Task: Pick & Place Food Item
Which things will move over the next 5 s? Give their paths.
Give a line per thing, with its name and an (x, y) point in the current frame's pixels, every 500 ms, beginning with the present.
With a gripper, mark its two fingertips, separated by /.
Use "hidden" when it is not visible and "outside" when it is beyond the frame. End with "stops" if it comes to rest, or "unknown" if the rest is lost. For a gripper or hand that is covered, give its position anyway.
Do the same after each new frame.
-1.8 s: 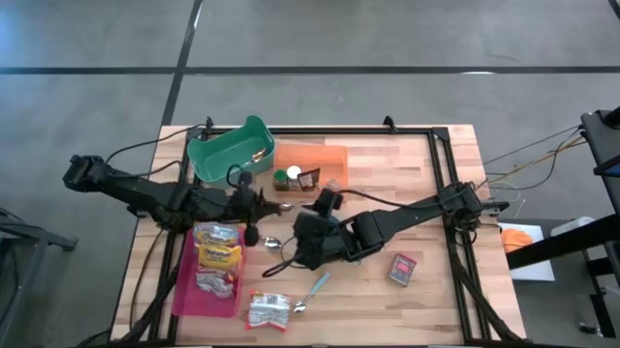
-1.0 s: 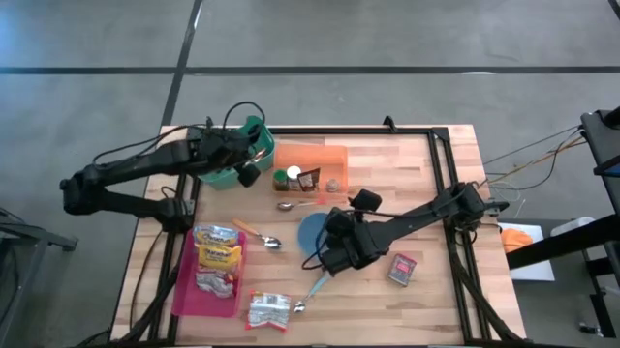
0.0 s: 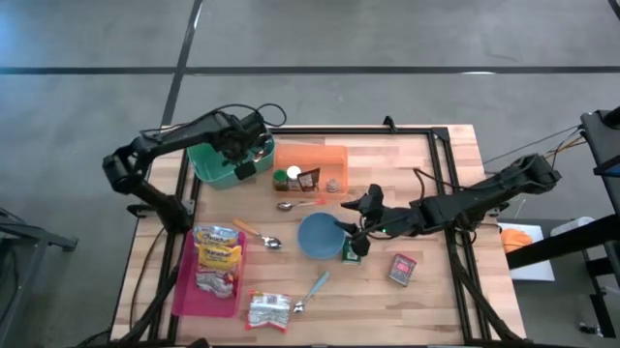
green-handled spoon: (242, 159) (237, 167) (237, 170) (237, 173) stops
robot's left gripper: (237, 155)/(238, 156) (233, 165)/(233, 166) (227, 173)/(227, 173) (230, 175)/(230, 175) (231, 175)/(232, 177) (233, 174)/(234, 176) (233, 174)/(234, 176) (233, 172)/(234, 177) (232, 169)/(235, 180) (230, 163)/(232, 174) (229, 158)/(232, 170)

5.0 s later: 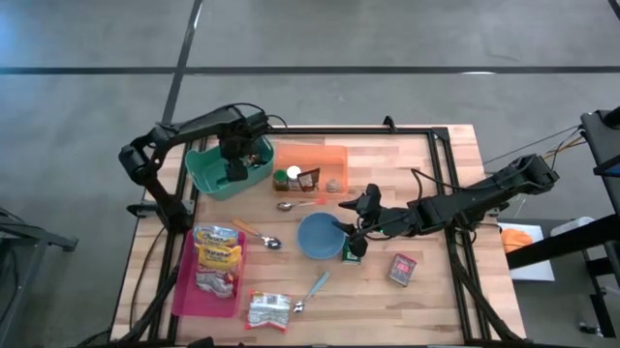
robot's left gripper: (229, 158)/(232, 170) (237, 160)/(239, 169) (250, 168)/(251, 173) (244, 169)/(246, 174) (245, 180)/(245, 186) (264, 220)/(262, 227) (263, 226)/(258, 239) (263, 228)/(257, 243) (258, 227)/(253, 240) (259, 232)/(258, 233) (263, 228)/(263, 229)

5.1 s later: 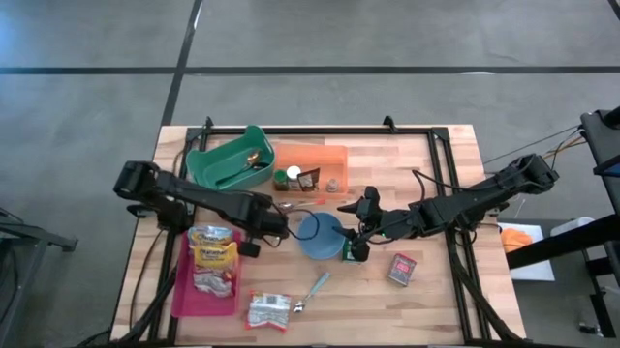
orange-handled spoon: hidden (263, 200) (296, 204) stops
pink-handled spoon: (300, 204) (300, 204) (277, 225) stops
robot's left gripper: (262, 227)/(262, 229) (249, 196)/(249, 196) (241, 164)/(242, 164) (251, 186)/(251, 186) (266, 204)/(266, 206) (269, 210)/(273, 218) (282, 218)/(285, 228) (279, 220)/(281, 230) (286, 217)/(286, 228) stops
robot's right gripper: (332, 227)/(337, 210) (331, 227)/(337, 210) (332, 228)/(337, 210) (332, 228)/(337, 211) (332, 228)/(337, 210) (332, 229)/(337, 211) (338, 226)/(347, 214) (347, 234)/(356, 226) (343, 235)/(353, 230) (343, 236)/(353, 233) (337, 232)/(348, 230)

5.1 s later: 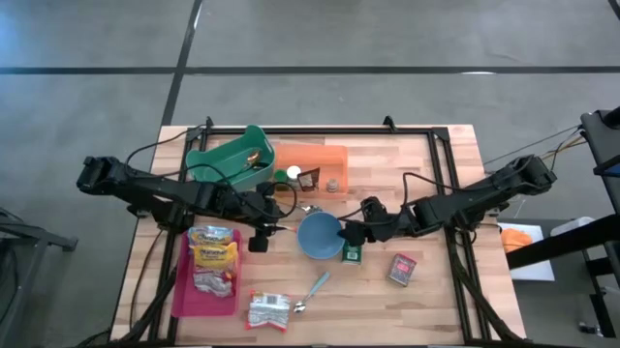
robot's right gripper: (338, 234)/(348, 232) (350, 228)/(361, 226) (367, 229)/(382, 226) (393, 261)/(411, 255) (393, 262)/(411, 255) (400, 258)/(422, 252) (387, 263)/(414, 259) (389, 272)/(416, 274) (383, 269)/(409, 272) (386, 271)/(413, 273) (389, 270)/(415, 273)

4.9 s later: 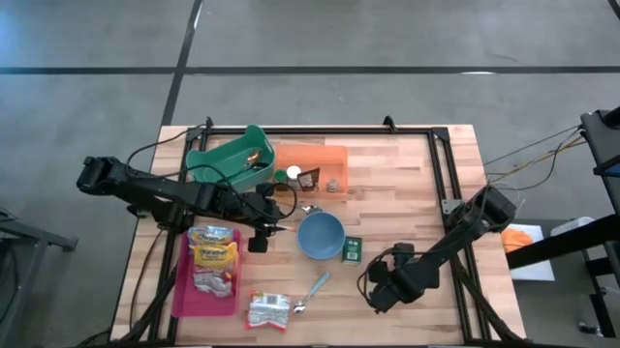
red spice tin: hidden (402, 270) (400, 268) (388, 259) (362, 243) (339, 226) (330, 215) (324, 212) (322, 212) (321, 211) (314, 207)
robot's left gripper: (286, 217)/(285, 229) (286, 217)/(285, 229) (286, 218)/(285, 229) (296, 215)/(295, 227) (300, 220)/(299, 230) (302, 215)/(301, 224) (312, 205)/(314, 221) (317, 201)/(320, 220) (325, 207)/(326, 221) (322, 210)/(322, 220) (311, 202)/(313, 214)
robot's right gripper: (389, 270)/(415, 273) (387, 272)/(413, 273) (390, 272)/(408, 272) (384, 265)/(401, 259) (354, 248)/(366, 234) (340, 229)/(349, 214) (331, 220)/(338, 206) (326, 218)/(333, 204) (324, 219)/(331, 204) stops

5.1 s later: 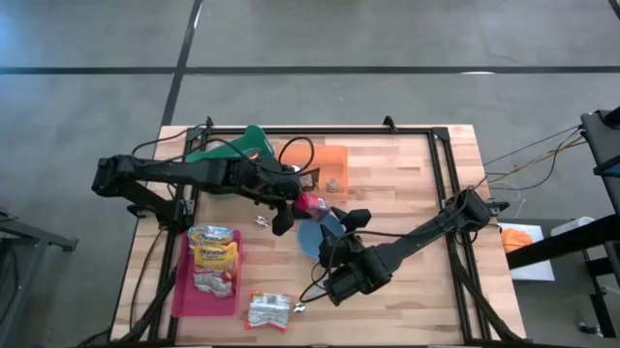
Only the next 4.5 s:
red spice tin: (313, 206) (305, 190) (304, 159) (305, 135) (312, 141) (307, 150) (306, 154) (305, 159) stops
robot's left gripper: (309, 201)/(310, 214) (302, 186)/(303, 199) (291, 145)/(295, 157) (303, 132)/(305, 144) (307, 136)/(308, 147) (304, 146)/(303, 156) (304, 150)/(302, 161) (306, 156)/(304, 166) (304, 160)/(301, 170) (303, 160)/(301, 170)
robot's right gripper: (322, 224)/(332, 208) (343, 223)/(351, 213) (356, 229)/(356, 228) (364, 239)/(367, 236) (368, 245)/(370, 242) stops

